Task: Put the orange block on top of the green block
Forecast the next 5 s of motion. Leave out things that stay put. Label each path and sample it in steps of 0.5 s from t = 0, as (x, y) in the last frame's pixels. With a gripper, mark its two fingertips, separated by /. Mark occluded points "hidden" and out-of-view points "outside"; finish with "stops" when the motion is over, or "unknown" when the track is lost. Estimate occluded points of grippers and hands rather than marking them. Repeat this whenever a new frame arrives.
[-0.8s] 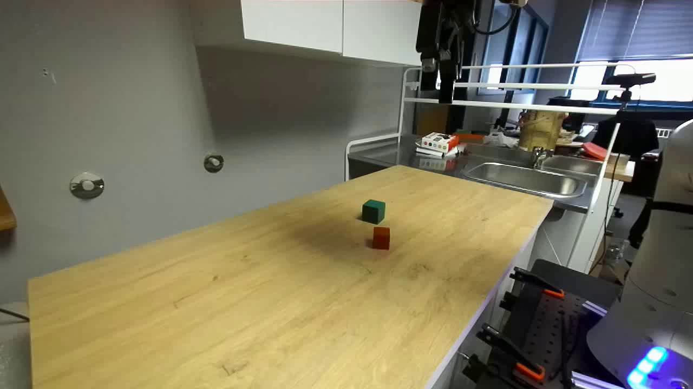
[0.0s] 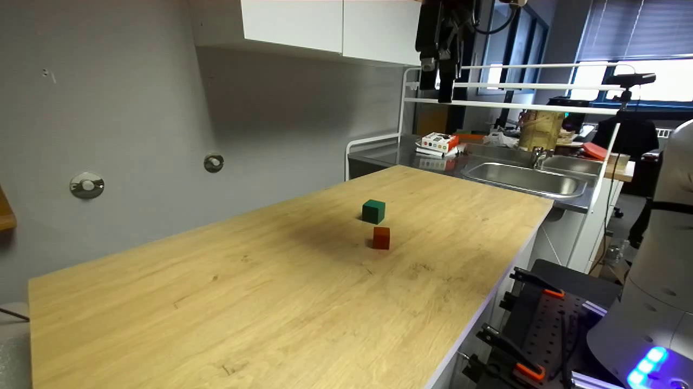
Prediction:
orange block: (381, 238) (381, 238) (381, 238) (381, 238) (381, 238) (381, 238) (381, 236) (376, 225) (372, 207) (371, 193) (375, 197)
gripper: (444, 101)/(429, 90) (430, 115)/(407, 106) (406, 154)/(374, 147) (411, 196)/(376, 192) (409, 214)/(373, 212) (405, 225)/(369, 226) (396, 234)/(375, 235) (384, 221)/(368, 221) (381, 203)/(365, 202) (380, 190)/(365, 188) (384, 196)/(369, 195)

